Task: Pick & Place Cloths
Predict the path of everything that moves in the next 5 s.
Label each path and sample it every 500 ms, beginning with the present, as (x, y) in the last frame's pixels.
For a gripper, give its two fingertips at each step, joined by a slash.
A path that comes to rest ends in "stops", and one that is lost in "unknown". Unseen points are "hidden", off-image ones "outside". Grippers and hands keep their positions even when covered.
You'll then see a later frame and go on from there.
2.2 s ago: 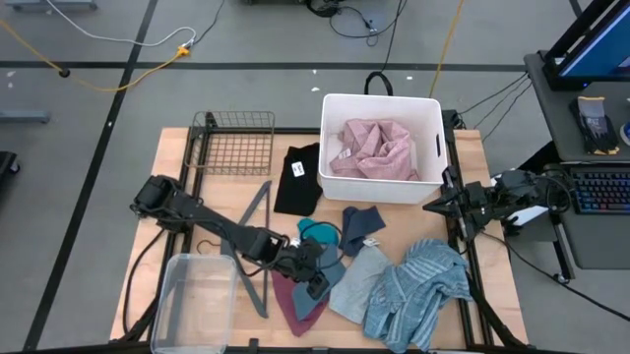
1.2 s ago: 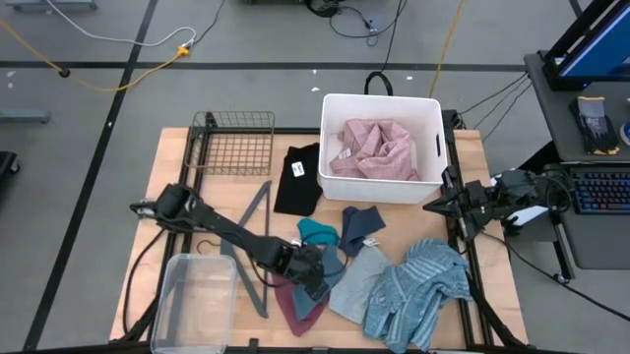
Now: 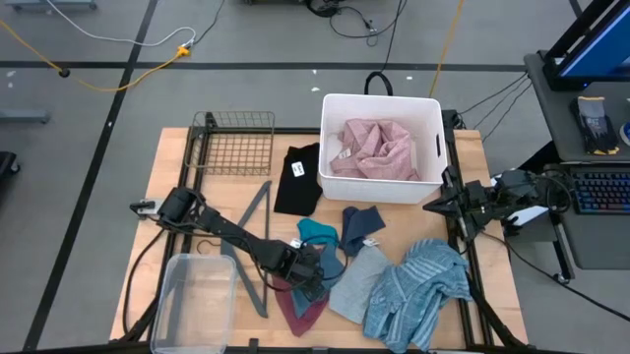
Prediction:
blue-gray sock: (317, 280) (318, 282) (319, 282) (320, 282) (320, 282) (320, 279) (322, 252) (328, 236) (329, 234) (325, 224) (303, 179)
robot's left gripper: (305, 276)/(310, 281) (309, 282)/(310, 283) (314, 281)/(316, 283) (312, 279)/(318, 285) (317, 281)/(321, 286) (320, 281)/(320, 282) (326, 253)/(326, 253) (319, 234)/(319, 234) (318, 244)/(318, 244) (320, 212)/(320, 212) (301, 167)/(301, 167)

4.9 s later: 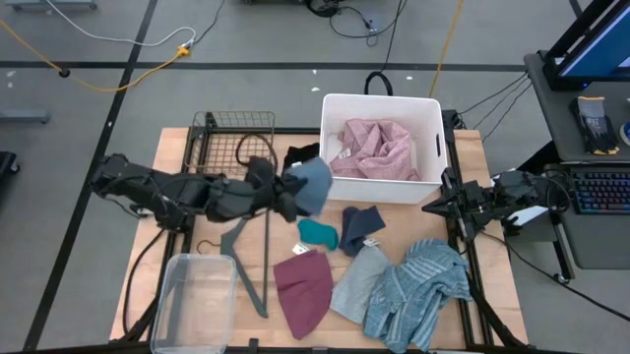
blue-gray sock: (309, 187) (277, 147) (250, 119) (248, 125) (249, 139) (251, 145) (253, 147) (254, 148) stops
robot's left gripper: (307, 177)/(307, 177) (273, 135)/(273, 135) (245, 103)/(245, 103) (249, 111)/(249, 111) (248, 129)/(248, 129) (252, 133)/(252, 133) (253, 134)/(253, 134) (253, 134)/(253, 134) (248, 132)/(256, 134) (254, 132)/(259, 134) (286, 160)/(286, 160)

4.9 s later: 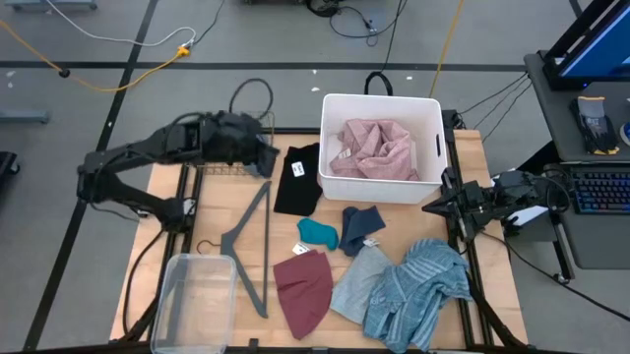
robot's left gripper: (280, 151)/(280, 151) (307, 210)/(307, 210) (324, 241)/(324, 241) (313, 245)/(313, 245) (313, 239)/(316, 240) (300, 231)/(314, 239) (296, 228)/(312, 235) (294, 223)/(310, 231) (292, 232)/(307, 237) (294, 230)/(300, 232) (297, 230)/(298, 230)

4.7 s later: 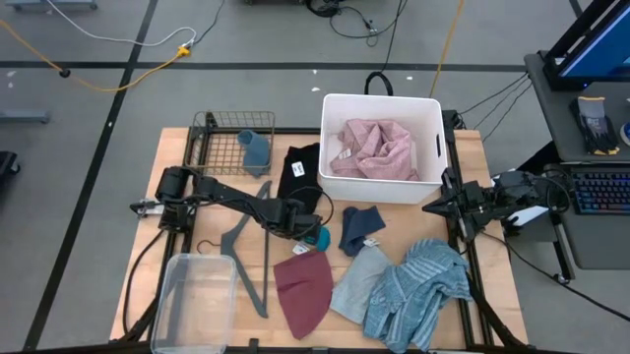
teal sock: (315, 235) (315, 232) (316, 217) (326, 211) (330, 214) (323, 206) (297, 175) (267, 146) (239, 120) (239, 132) (237, 145)
robot's left gripper: (298, 231)/(298, 231) (299, 229)/(299, 229) (306, 213)/(306, 213) (318, 213)/(318, 213) (325, 218)/(325, 218) (324, 207)/(324, 207) (294, 172)/(294, 172) (263, 129)/(263, 129) (236, 114)/(236, 114) (226, 129)/(226, 129) (232, 139)/(232, 139)

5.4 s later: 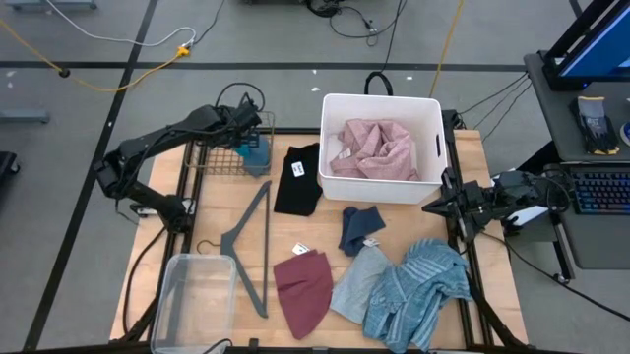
teal sock: (237, 146) (231, 147) (226, 148) stops
robot's left gripper: (231, 139)/(231, 139) (227, 141)/(236, 142) (243, 158)/(258, 161) (294, 175)/(302, 180) (308, 201)/(309, 203) (308, 209)/(309, 209) (299, 208)/(299, 209) (269, 208)/(269, 209) (251, 210)/(251, 211) (246, 216)/(246, 217) (246, 217)/(246, 218)
robot's right gripper: (424, 208)/(423, 208) (424, 208)/(423, 208) (424, 208)/(424, 208) (424, 208)/(424, 208) (425, 206)/(425, 206) (430, 200)/(429, 199) (392, 213)/(392, 212) (367, 232)/(367, 232) (346, 251)/(346, 251) (339, 257)/(339, 257) (346, 254)/(346, 250)

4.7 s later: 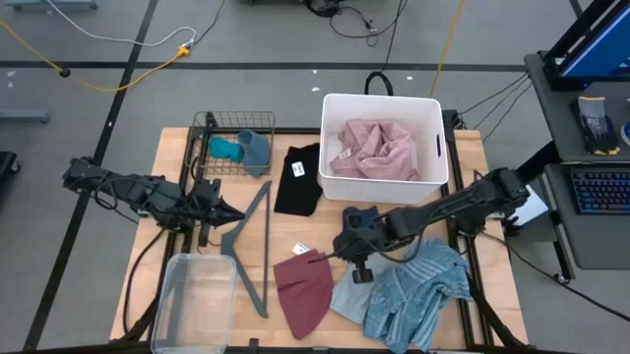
navy sock: (359, 227) (359, 227) (359, 227) (359, 227) (359, 227) (359, 228) (343, 231) (323, 226) (325, 219) stops
robot's left gripper: (246, 217)/(246, 217) (246, 217)/(246, 218) (246, 216)/(246, 218) (246, 216)/(246, 217) (246, 217)/(246, 217) (246, 216)/(246, 218) (246, 217)/(246, 217) (246, 216)/(246, 217) (253, 212)/(252, 215) (270, 203)/(265, 219) (298, 198)/(298, 219)
robot's right gripper: (341, 256)/(341, 255) (347, 256)/(346, 248) (351, 247)/(349, 235) (352, 244)/(350, 233) (353, 243)/(352, 231) (361, 240)/(361, 232) (344, 239)/(344, 238) (325, 225)/(325, 225) (330, 218)/(330, 218) (328, 214)/(328, 214) (326, 211)/(326, 211)

